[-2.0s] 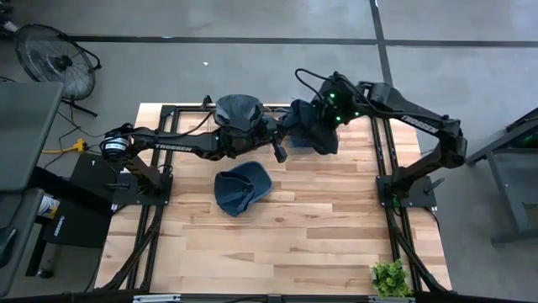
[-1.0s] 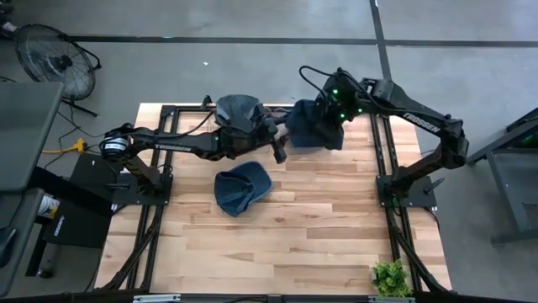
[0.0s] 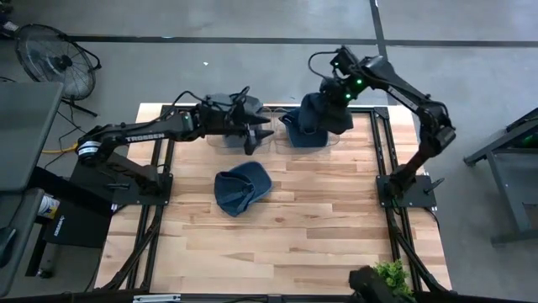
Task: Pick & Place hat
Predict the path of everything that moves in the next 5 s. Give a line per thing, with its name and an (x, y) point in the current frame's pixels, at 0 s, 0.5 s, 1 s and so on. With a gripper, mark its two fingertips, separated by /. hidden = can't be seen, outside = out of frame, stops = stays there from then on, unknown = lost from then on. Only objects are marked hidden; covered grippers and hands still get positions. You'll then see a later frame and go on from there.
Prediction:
dark blue denim cap: (325, 113) (318, 110) (311, 106) (308, 106) (308, 115) (305, 122) (303, 123) (303, 123) (303, 124) stops
robot's left gripper: (270, 120)/(273, 131) (269, 129)/(271, 139) (251, 126)/(254, 136) (241, 130)/(242, 138) stops
robot's right gripper: (321, 113)/(321, 113) (313, 111)/(313, 111) (305, 103)/(305, 103) (307, 105)/(307, 105) (305, 117)/(305, 117) (303, 125)/(303, 125) (301, 121)/(301, 121) (299, 124)/(299, 123) (302, 130)/(302, 130) (303, 129)/(303, 126) (306, 129)/(305, 118)

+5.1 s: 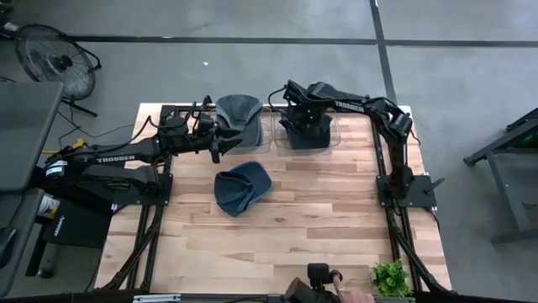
robot's left gripper: (240, 132)/(242, 139) (240, 132)/(242, 139) (240, 133)/(242, 140) (240, 134)/(242, 140) (239, 146)/(243, 152) (231, 166)/(237, 168) (242, 198)/(249, 202) (240, 205)/(249, 212) (237, 213)/(247, 220) (237, 210)/(246, 216) (240, 204)/(246, 207)
robot's right gripper: (307, 127)/(306, 115) (304, 124)/(304, 111) (293, 130)/(294, 118) (288, 147)/(287, 134) (289, 151)/(288, 138) (293, 156)/(289, 142) (292, 160)/(287, 147) stops

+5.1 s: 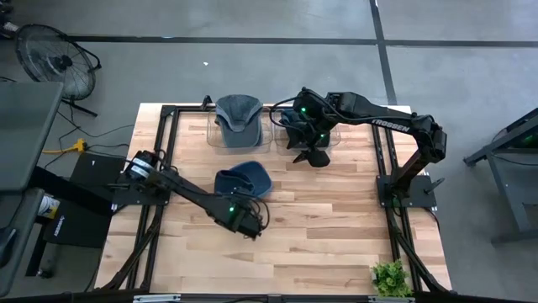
blue denim cap: (242, 188) (242, 190) (246, 197) (242, 200) (244, 205) (259, 210) (267, 211) (269, 211) (271, 211) (273, 214) (275, 216)
robot's left gripper: (241, 204)/(244, 206) (243, 212)/(243, 212) (244, 221)/(244, 222) (229, 215)/(229, 215) (228, 219)/(228, 219) (244, 222)/(244, 222) (250, 217)/(250, 217) (252, 218)/(252, 218) (254, 218)/(254, 218) (259, 218)/(259, 218) (260, 221)/(260, 222)
robot's right gripper: (294, 163)/(288, 150) (297, 162)/(291, 149) (306, 174)/(298, 163) (301, 171)/(293, 160) (288, 183)/(283, 173) (286, 204)/(282, 195) (286, 201)/(286, 193) (283, 204)/(284, 195) (280, 208)/(280, 200) (282, 212)/(282, 204) (283, 208)/(283, 208)

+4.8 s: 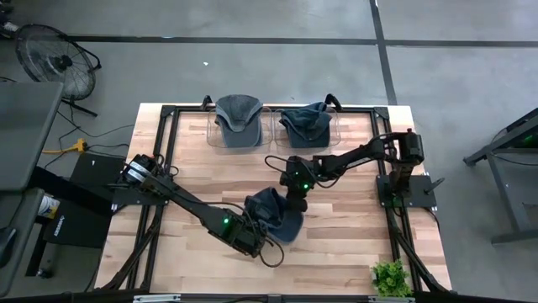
blue denim cap: (274, 215) (277, 216) (278, 215) (275, 206) (277, 191) (279, 176) (290, 150) (302, 125) (314, 102) (325, 79) (314, 89)
robot's left gripper: (259, 219)/(259, 219) (261, 218)/(260, 223) (250, 209)/(250, 220) (230, 215)/(236, 224) (234, 217)/(242, 224) (241, 207)/(249, 213) (244, 184)/(254, 189) (229, 175)/(238, 179) (222, 173)/(230, 176) (219, 175)/(226, 179) (216, 176)/(221, 179)
robot's right gripper: (282, 210)/(282, 207) (284, 209)/(284, 209) (285, 208)/(285, 208) (284, 197)/(284, 197) (286, 188)/(286, 188) (294, 171)/(294, 171) (309, 147)/(309, 147) (317, 131)/(317, 130) (333, 104)/(334, 104) (342, 90)/(342, 90) (330, 90)/(330, 90)

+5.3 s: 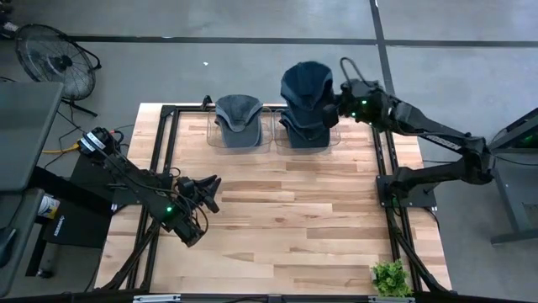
blue denim cap: (308, 94) (308, 107) (308, 113) (308, 116) (307, 120) stops
robot's right gripper: (326, 96)/(326, 96) (322, 111)/(323, 111) (323, 117)/(323, 117) (320, 121)/(320, 121) (318, 125)/(318, 125) (318, 128)/(318, 128) (316, 131)/(318, 131) (313, 135)/(319, 134) (322, 133)/(328, 131) (325, 123)/(328, 121) (319, 108)/(319, 108)

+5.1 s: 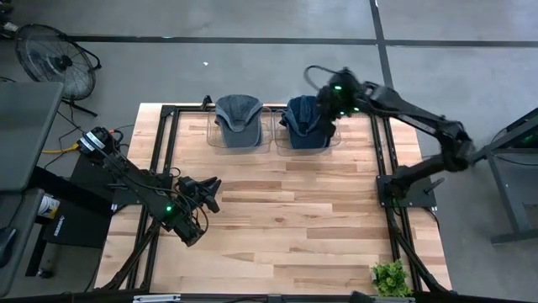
robot's left gripper: (217, 178)/(221, 181) (217, 178)/(221, 181) (218, 179)/(221, 181) (218, 179)/(221, 181) (217, 179)/(221, 181) (217, 179)/(221, 181) (218, 179)/(222, 182) (222, 173)/(225, 175) (258, 162)/(259, 167) (234, 147)/(235, 151) (217, 150)/(217, 154)
robot's right gripper: (315, 112)/(315, 112) (306, 122)/(306, 122) (302, 125)/(302, 125) (300, 133)/(300, 133) (301, 135)/(301, 135) (303, 128)/(303, 128) (305, 116)/(305, 116) (312, 112)/(312, 112) (314, 119)/(314, 119) (326, 129)/(326, 129) (327, 134)/(327, 134)

